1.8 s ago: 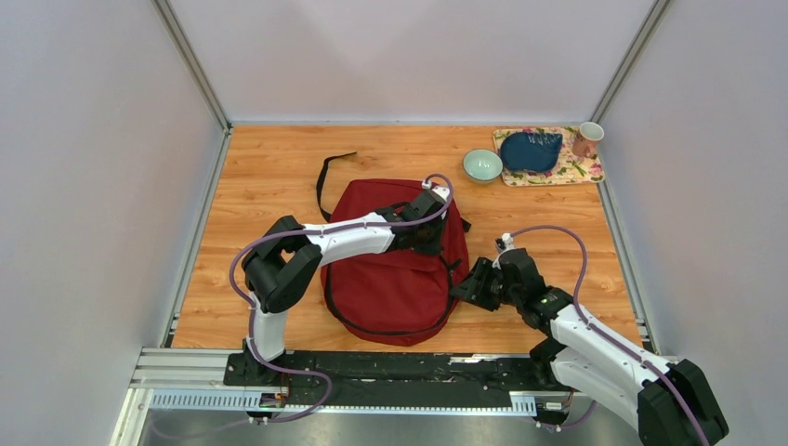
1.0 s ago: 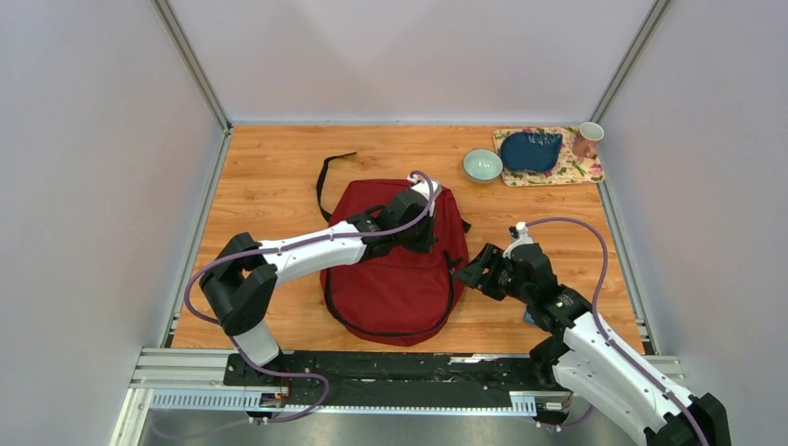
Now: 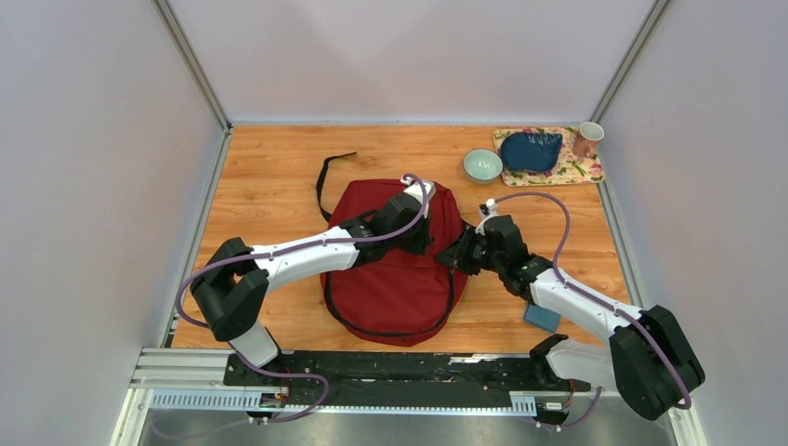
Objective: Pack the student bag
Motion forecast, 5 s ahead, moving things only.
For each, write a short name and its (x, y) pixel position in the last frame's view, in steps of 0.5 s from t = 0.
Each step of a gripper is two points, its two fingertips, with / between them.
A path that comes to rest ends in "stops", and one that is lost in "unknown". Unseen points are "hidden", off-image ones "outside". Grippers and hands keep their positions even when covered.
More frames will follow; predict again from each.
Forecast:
blue wallet: (544, 309) (544, 309) (544, 309) (544, 309) (544, 309) (544, 309) (541, 306) (511, 280) (489, 273) (485, 274) (483, 273)
robot's left gripper: (430, 241)/(430, 241) (397, 233)/(397, 233) (336, 235)/(336, 235) (313, 259)/(330, 257) (291, 266)/(316, 259) (320, 258)/(345, 257) (345, 256)/(368, 259) (355, 261)/(376, 264) (376, 260)/(397, 266) (406, 261)/(427, 271) (402, 261)/(424, 271)
robot's right gripper: (435, 257)/(437, 258) (438, 258)/(438, 258) (436, 258)/(436, 258) (438, 256)/(445, 259) (480, 249)/(504, 260) (532, 271)/(560, 299) (530, 294)/(553, 322) (499, 281)/(521, 297) (486, 258)/(510, 271) (484, 272)/(507, 285) (477, 271)/(495, 282)

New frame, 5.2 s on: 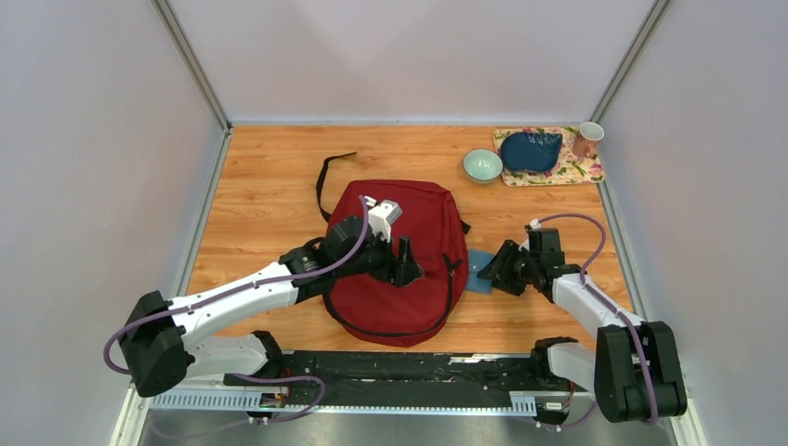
blue wallet: (481, 272) (481, 271) (485, 263) (476, 244) (451, 240) (439, 242) (435, 246) (431, 258) (431, 266) (440, 262) (455, 256)
robot's left gripper: (401, 263)/(423, 272) (400, 263)/(422, 273) (392, 259)/(415, 268) (389, 246)/(413, 255) (407, 237)/(426, 245) (424, 236)/(435, 243) (433, 243)/(434, 243) (423, 252)/(423, 253) (429, 261)/(429, 262) (428, 256)/(430, 260) (390, 216)/(411, 224)
robot's right gripper: (479, 274)/(490, 282) (482, 279)/(482, 279) (498, 271)/(498, 271) (485, 255)/(485, 255) (465, 250)/(465, 250) (453, 253)/(453, 253) (449, 254)/(455, 258) (448, 252)/(455, 255) (441, 262)/(444, 262) (440, 263)/(440, 263) (460, 259)/(460, 259)

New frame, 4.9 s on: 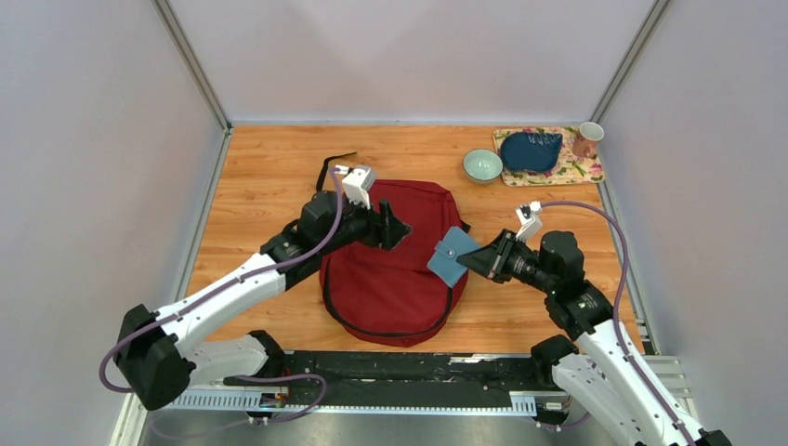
blue wallet: (453, 256) (467, 256) (468, 257) (467, 261) (465, 262) (461, 263) (456, 263) (453, 264) (449, 265) (436, 269) (413, 270)
robot's left gripper: (390, 221)/(411, 229) (393, 230)/(414, 241) (387, 244)/(406, 254) (381, 264)/(396, 270) (375, 260)/(394, 262) (375, 245)/(393, 242) (380, 247)/(394, 240) (382, 257)/(395, 246) (389, 248)/(398, 235) (389, 238)/(392, 234) (395, 232)/(395, 232)
robot's right gripper: (459, 259)/(459, 259) (471, 260)/(471, 260) (473, 262)/(473, 262) (471, 264)/(471, 264) (470, 265)/(470, 265) (467, 267)/(467, 267) (459, 268)/(459, 268) (458, 266)/(458, 266) (457, 265)/(457, 265) (442, 273)/(443, 273) (417, 275)/(417, 275)

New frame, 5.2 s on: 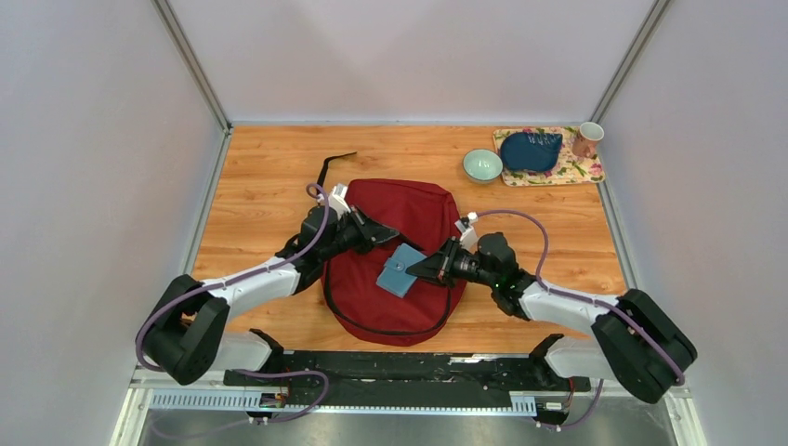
red backpack: (395, 261) (396, 260) (395, 260) (409, 253) (417, 249) stops
blue wallet: (401, 270) (387, 265) (401, 247) (409, 236) (414, 229) hidden (412, 222) (412, 222) hidden hidden hidden
robot's left gripper: (397, 232)/(397, 232) (403, 229)/(403, 229) (398, 233)/(398, 233) (414, 229)/(414, 229) (416, 227)/(416, 227) (414, 227)/(414, 227) (411, 233)/(411, 233) (410, 232)/(410, 232) (410, 235)/(410, 235) (408, 236)/(412, 233) (360, 250)/(375, 245)
robot's right gripper: (407, 270)/(407, 270) (393, 263)/(393, 263) (409, 241)/(409, 241) (429, 215)/(429, 216) (413, 228)/(413, 228) (410, 213)/(410, 213) (421, 218)/(433, 226) (429, 237)/(429, 237) (415, 227)/(415, 227) (432, 235)/(439, 238) (458, 233)/(473, 240)

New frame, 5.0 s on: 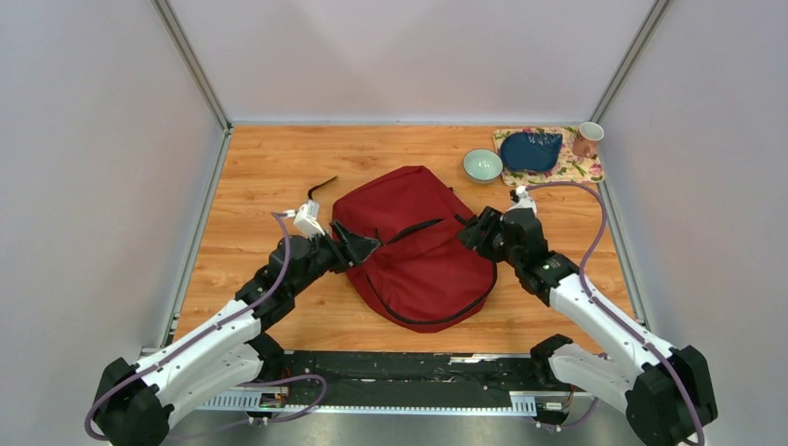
robot's left gripper: (362, 245)/(377, 240) (359, 260)/(377, 253) (362, 262)/(379, 255) (361, 265)/(378, 257) (360, 266)/(377, 258) (359, 266)/(375, 258) (360, 265)/(376, 257) (363, 265)/(377, 256) (367, 265)/(382, 256) (376, 260)/(380, 258) (378, 259)/(378, 259)
robot's right gripper: (458, 234)/(473, 240) (445, 210)/(464, 215) (448, 224)/(464, 226) (460, 224)/(466, 224) (417, 215)/(420, 215) (403, 237)/(404, 236) (405, 224)/(405, 224) (394, 246)/(394, 246) (396, 247)/(397, 246) (395, 247)/(396, 247) (387, 241)/(396, 240)

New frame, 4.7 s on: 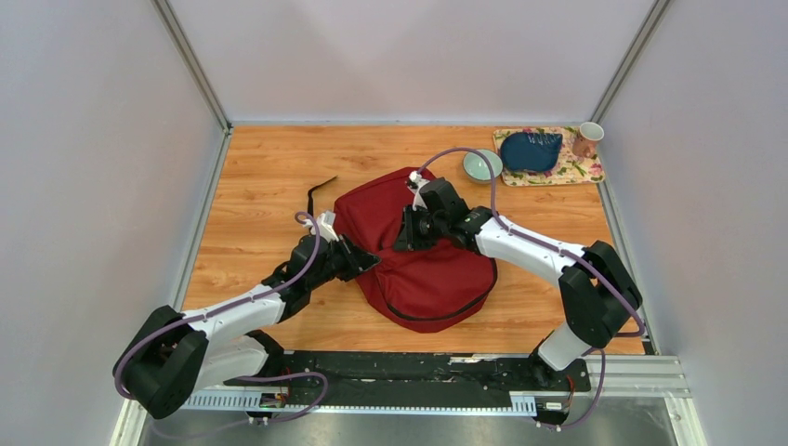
red backpack: (416, 249) (416, 249) (416, 249) (417, 249) (414, 250) (407, 253) (403, 256) (402, 256) (400, 257) stops
robot's left gripper: (378, 259)/(378, 259) (379, 259)/(379, 259) (379, 258)/(379, 258) (381, 259)/(381, 259) (377, 257)/(377, 257) (364, 258)/(364, 258) (354, 259)/(354, 259) (346, 262)/(361, 255) (340, 273)/(357, 268) (348, 277)/(364, 270) (343, 249)/(363, 245)
robot's right gripper: (394, 247)/(397, 247) (385, 242)/(394, 241) (380, 244)/(390, 244) (381, 242)/(385, 241) (390, 238)/(390, 238) (412, 229)/(412, 229) (445, 226)/(445, 226) (445, 238)/(464, 240) (451, 272)/(471, 277) (421, 289)/(439, 292) (428, 265)/(450, 267)

